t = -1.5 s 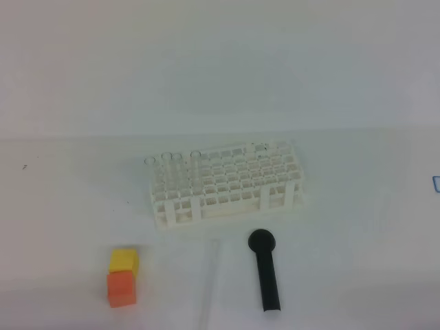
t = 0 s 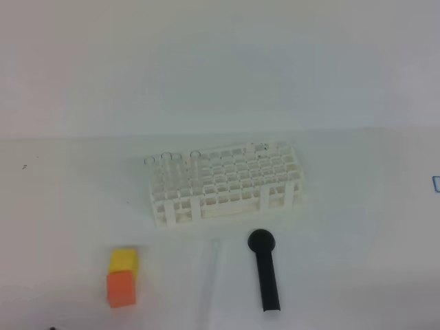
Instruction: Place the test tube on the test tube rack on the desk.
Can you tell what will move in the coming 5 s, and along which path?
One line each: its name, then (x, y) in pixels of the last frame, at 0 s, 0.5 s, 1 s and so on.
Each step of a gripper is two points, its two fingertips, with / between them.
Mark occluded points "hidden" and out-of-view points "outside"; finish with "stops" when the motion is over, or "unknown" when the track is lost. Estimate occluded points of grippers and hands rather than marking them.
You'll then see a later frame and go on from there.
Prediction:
clear glass test tube: (209, 285) (209, 285) (209, 285) (209, 285) (209, 285) (206, 285) (223, 211) (273, 131) (304, 200) (312, 233) (320, 243)
left gripper: outside outside outside (155, 311)/(186, 292) (173, 315)/(208, 311) (184, 317)/(213, 322) (208, 247)/(217, 245) (262, 178)/(258, 165) (300, 262)/(287, 244) (312, 300)/(300, 279) (319, 310)/(308, 287)

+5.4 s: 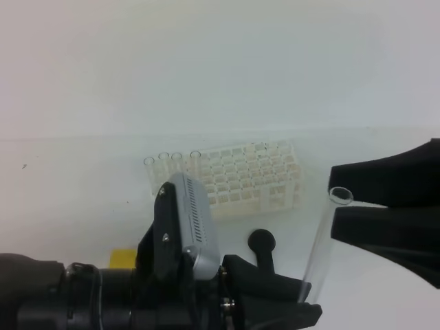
clear glass test tube: (323, 247) (323, 247) (319, 245) (358, 190) (397, 165) (416, 186) (416, 183) (415, 183) (415, 183) (415, 184) (413, 187)
left gripper: (320, 312)/(309, 287) (320, 312)/(309, 287) (323, 325)/(302, 282) (315, 328)/(301, 301) (265, 312)/(259, 297) (192, 289)/(187, 267) (109, 259)/(102, 249) (90, 295)/(83, 288) (58, 303)/(57, 294) outside outside
right gripper: (333, 223)/(331, 179) (294, 249)/(291, 223) (291, 235)/(290, 212) (330, 172)/(338, 152) (367, 148)/(379, 128) (383, 173)/(394, 150) (384, 167)/(395, 145) (383, 165)/(395, 143) (382, 167)/(394, 144) (382, 168)/(393, 146) (379, 173)/(391, 149)

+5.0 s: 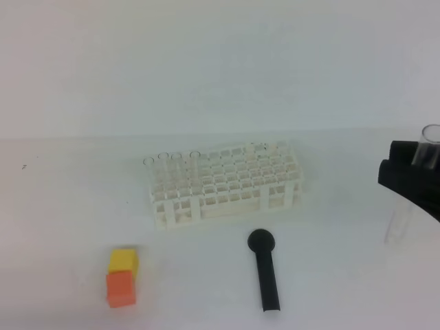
clear glass test tube: (413, 187) (410, 195) (408, 203) (405, 240) (410, 204) (321, 178) (232, 151) (201, 148) (205, 155) (208, 156) (206, 164)
right gripper: (379, 173)/(391, 149) (375, 181)/(386, 157) (375, 190)/(385, 166) (373, 228)/(383, 209) (384, 189)/(399, 177) (299, 160)/(313, 150) (214, 130)/(227, 123) (185, 127)/(198, 120) (191, 134)/(204, 127) (195, 135)/(208, 129) (192, 144)/(206, 138)

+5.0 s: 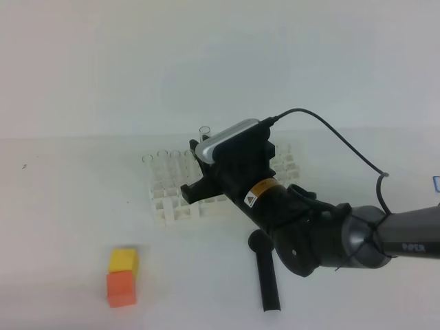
clear glass test tube: (206, 164) (204, 173) stops
right gripper: (192, 144)/(206, 138) (191, 143)/(210, 133) (207, 87)/(214, 80) (304, 135)/(310, 127) (338, 122)/(346, 114) (416, 152)/(420, 141) outside outside outside outside outside

